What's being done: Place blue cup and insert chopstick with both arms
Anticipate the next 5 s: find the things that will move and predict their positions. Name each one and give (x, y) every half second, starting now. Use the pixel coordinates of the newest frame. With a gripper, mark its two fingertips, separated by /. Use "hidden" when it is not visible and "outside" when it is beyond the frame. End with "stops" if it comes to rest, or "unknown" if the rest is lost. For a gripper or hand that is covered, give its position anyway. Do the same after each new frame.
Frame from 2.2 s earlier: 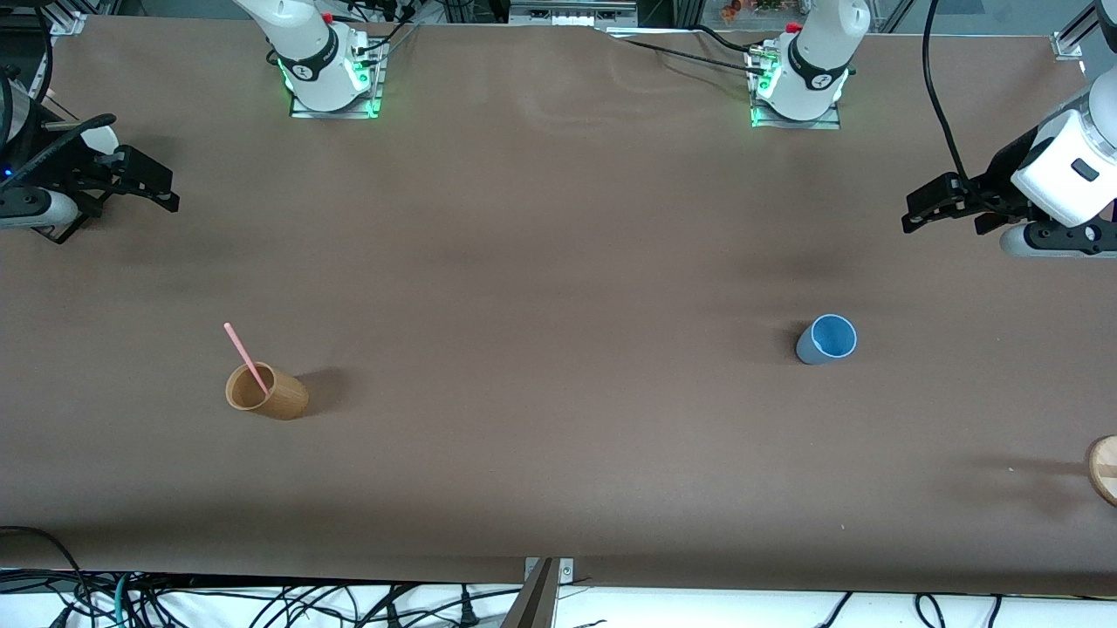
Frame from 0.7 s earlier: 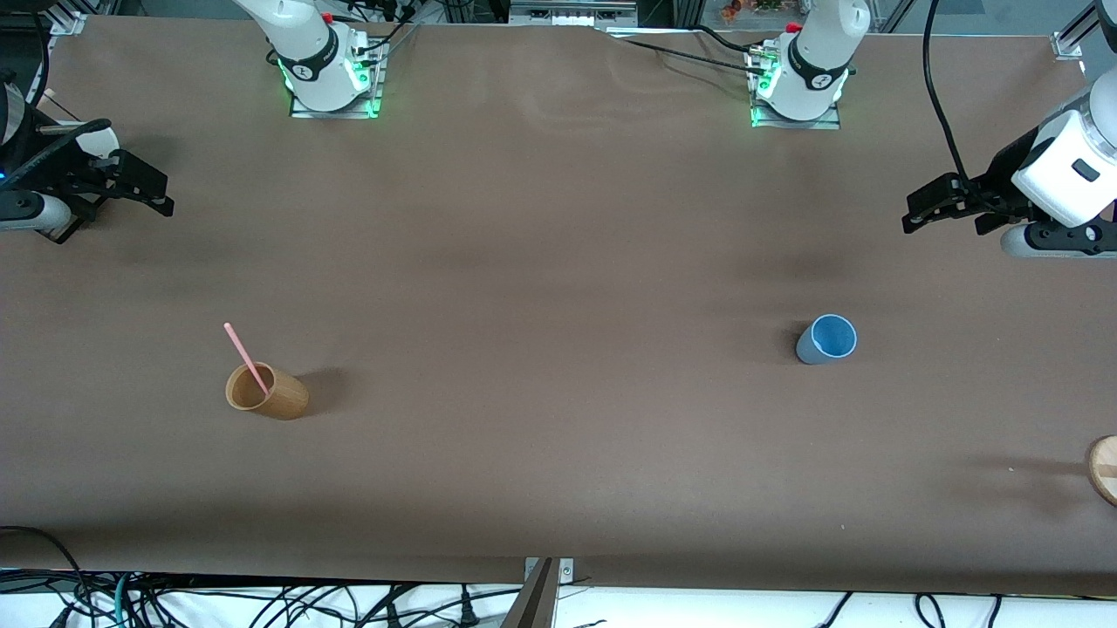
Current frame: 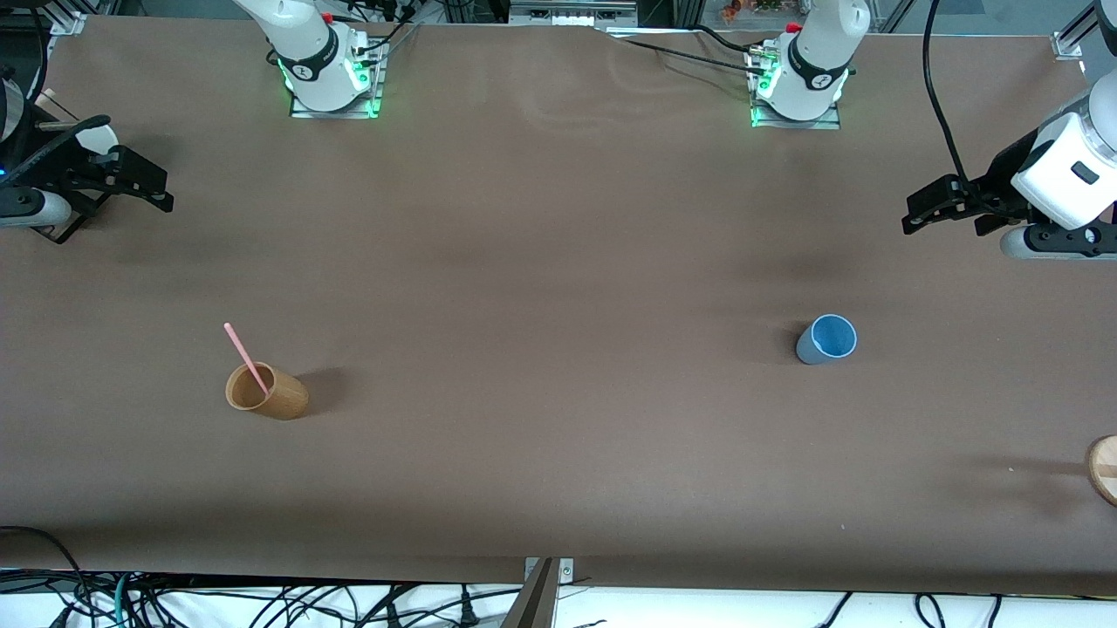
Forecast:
robot's left gripper: (906, 226)/(973, 228) (906, 226)/(973, 228) (906, 227)/(973, 228) (906, 227)/(973, 229) (907, 229)/(973, 231) (889, 263)/(952, 264) (863, 315)/(923, 315) (843, 341)/(897, 343) (843, 345)/(894, 348) (837, 344)/(887, 347) (830, 342)/(879, 345)
robot's right gripper: (96, 209)/(167, 205) (98, 209)/(169, 205) (101, 211)/(171, 207) (101, 211)/(171, 207) (103, 213)/(173, 209) (125, 245)/(191, 241) (152, 299)/(214, 295) (182, 332)/(238, 329) (202, 347)/(253, 343) (220, 347)/(263, 344) (230, 346)/(257, 345)

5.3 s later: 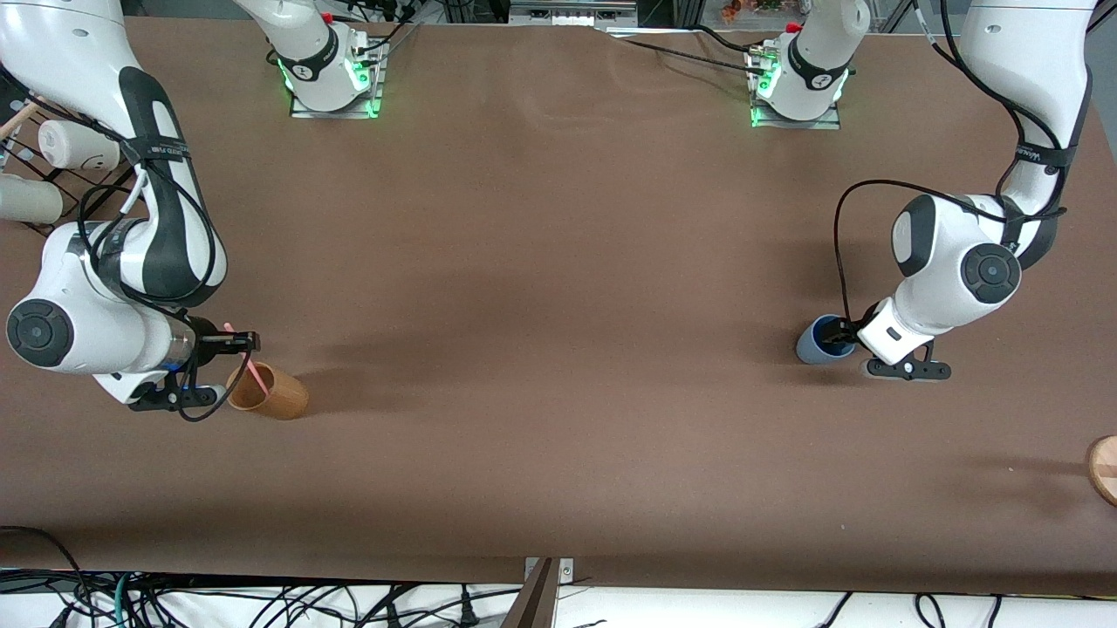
blue cup: (827, 340) (824, 342) (809, 343) (719, 332) (596, 312) (555, 311) stops
pink chopstick: (253, 366) (250, 366) (241, 359) (214, 321) (210, 294) (250, 300) (287, 310) (338, 299) (432, 275) (523, 251) (548, 258)
robot's left gripper: (826, 342)/(874, 345) (835, 344)/(858, 345) (837, 344)/(840, 344) (746, 336)/(749, 336) (599, 303)/(602, 304) (569, 309)/(572, 310) (561, 311)/(571, 311) (569, 323)/(612, 325) (729, 329)/(790, 340) (852, 301)/(918, 311) (933, 254)/(1006, 261)
robot's right gripper: (233, 346)/(255, 345) (242, 345)/(248, 345) (237, 338)/(240, 337) (199, 286)/(202, 286) (200, 264)/(204, 263) (243, 269)/(247, 269) (281, 281)/(285, 281) (335, 270)/(339, 271) (440, 248)/(443, 249) (534, 218)/(537, 219) (558, 221)/(561, 223)

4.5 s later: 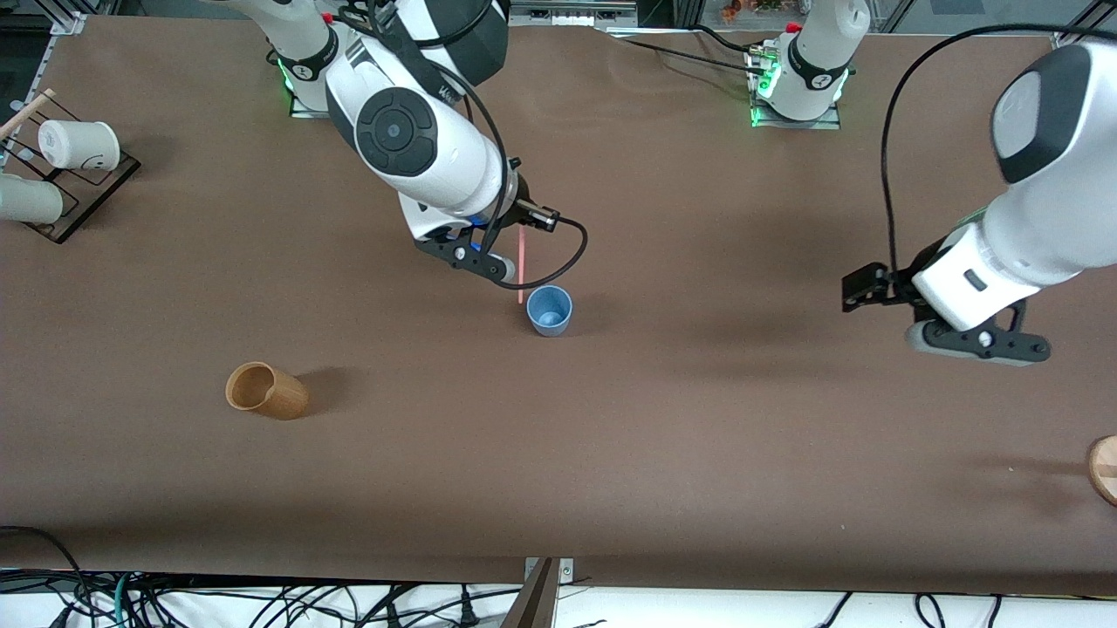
pink chopstick: (522, 251) (547, 258) (548, 276) (550, 281) stops
robot's left gripper: (848, 302)/(914, 313) (932, 255)/(1006, 263) (922, 240)/(993, 246) (906, 223)/(975, 227) stops
robot's right gripper: (532, 219)/(535, 220) (558, 221)/(561, 222) (558, 229)/(561, 230) (564, 245)/(569, 248) (553, 244)/(588, 264) (471, 237)/(520, 267) (322, 249)/(379, 269) (127, 202)/(201, 200) (95, 184)/(171, 174) (89, 180)/(166, 171) (84, 176)/(162, 166)

